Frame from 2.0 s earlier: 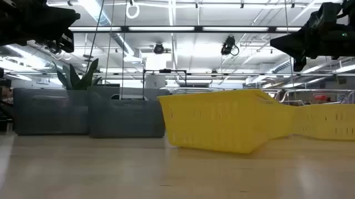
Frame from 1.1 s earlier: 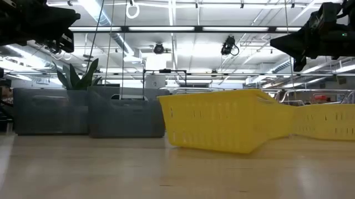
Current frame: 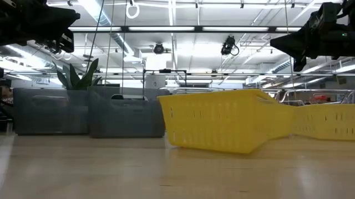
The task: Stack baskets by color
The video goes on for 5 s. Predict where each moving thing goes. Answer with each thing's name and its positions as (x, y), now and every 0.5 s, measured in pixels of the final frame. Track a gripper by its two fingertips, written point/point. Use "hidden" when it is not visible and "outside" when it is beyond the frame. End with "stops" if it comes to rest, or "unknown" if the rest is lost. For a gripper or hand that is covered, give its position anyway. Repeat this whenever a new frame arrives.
robot's right gripper: (269, 43)/(268, 44) (269, 43)/(268, 44) (269, 38)/(269, 39) (269, 36)/(269, 37) (274, 45)/(273, 46) (274, 36)/(273, 37) (263, 43)/(262, 45) (242, 45)/(241, 46) (227, 32)/(227, 33) (212, 29)/(212, 30) (198, 37)/(198, 39)

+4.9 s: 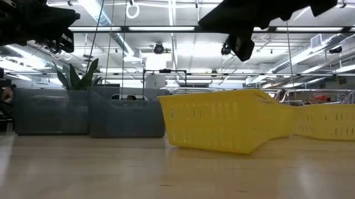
yellow slotted basket: (328, 122) (328, 122) (328, 122) (328, 122) (328, 122) (333, 121) (332, 89) (316, 50) (289, 21) (260, 14) (237, 13)
robot's right gripper: (199, 28)/(199, 30) (236, 62)/(237, 64) (333, 78)/(330, 79) outside/(347, 107) outside outside outside (332, 8)/(332, 8) outside outside outside

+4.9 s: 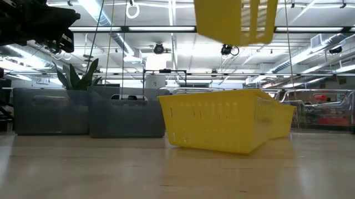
yellow slotted basket: (217, 121) (222, 121) (228, 122) (235, 122) (239, 122) (239, 122) (237, 122) (233, 122) stops
yellow slotted basket: (237, 8) (236, 34) (236, 60) (238, 83) (239, 105) (239, 115) (236, 115) (232, 113) stops
robot's right gripper: outside (207, 7)/(207, 7) (222, 45)/(222, 45) (228, 72)/(233, 78) (239, 65)/(245, 75) (229, 44)/(234, 53) (231, 93)/(235, 94) (231, 70)/(237, 87) (253, 38)/(252, 52) (257, 34)/(254, 39) (268, 29)/(262, 32)

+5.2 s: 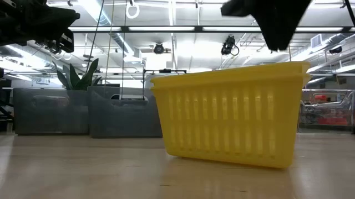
yellow slotted basket: (230, 121) (230, 121) (230, 121) (230, 121) (230, 121) (229, 121) (229, 121) (229, 121) (235, 121) (261, 121) (282, 122)
yellow slotted basket: (230, 112) (230, 112) (230, 112) (230, 112) (230, 112) (229, 112) (229, 112) (229, 112) (235, 112) (261, 114) (282, 115)
yellow slotted basket: hidden hidden hidden hidden (294, 114) (303, 85) (289, 29) (240, 13) (247, 37) (269, 48) (286, 57)
robot's right gripper: (282, 53)/(274, 54) (318, 64)/(305, 66) (314, 93)/(292, 92) (304, 117)/(284, 113) (299, 123)/(292, 122) (294, 83)/(294, 84) outside outside outside (243, 34)/(244, 35) (255, 45)/(255, 45)

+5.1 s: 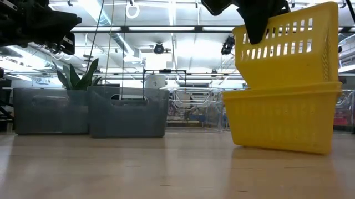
yellow slotted basket: (282, 122) (297, 122) stops
yellow slotted basket: (282, 115) (297, 115) stops
yellow slotted basket: (286, 57) (296, 85) (297, 108) stops
robot's left gripper: (79, 21)/(77, 19) (79, 21)/(77, 19) (79, 21)/(77, 19) (79, 21)/(77, 19) (79, 21)/(77, 19) (79, 21)/(77, 19) (79, 20)/(77, 18) (94, 53)/(94, 52) (100, 74)/(100, 73) (114, 77)/(115, 73) (132, 77)/(133, 71)
robot's right gripper: (255, 44)/(256, 45) (269, 54)/(274, 63) (255, 64)/(259, 70) (241, 67)/(240, 69) (233, 35)/(232, 39) (231, 18)/(228, 24) (223, 37)/(221, 41) (221, 40)/(219, 43) (213, 16)/(212, 20) (215, 12)/(215, 15) (215, 13)/(215, 16)

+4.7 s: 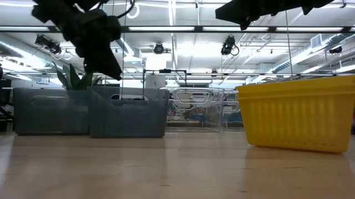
gray translucent basket: (128, 112) (128, 112) (128, 112) (128, 112) (127, 112) (121, 96) (113, 76) (122, 68) (135, 71) (137, 77) (138, 83)
gray translucent basket: (57, 112) (57, 112) (57, 112) (57, 112) (56, 112) (51, 112) (43, 112) (39, 112) stops
robot's left gripper: (120, 78)/(121, 73) (138, 78)/(139, 72) (145, 82)/(144, 74) (131, 104)/(130, 102) (123, 116)/(122, 116) (110, 100)/(110, 100) (101, 75)/(101, 75) (111, 71)/(110, 71) (127, 74)/(127, 74) (134, 82)/(134, 83) (132, 86)/(132, 86)

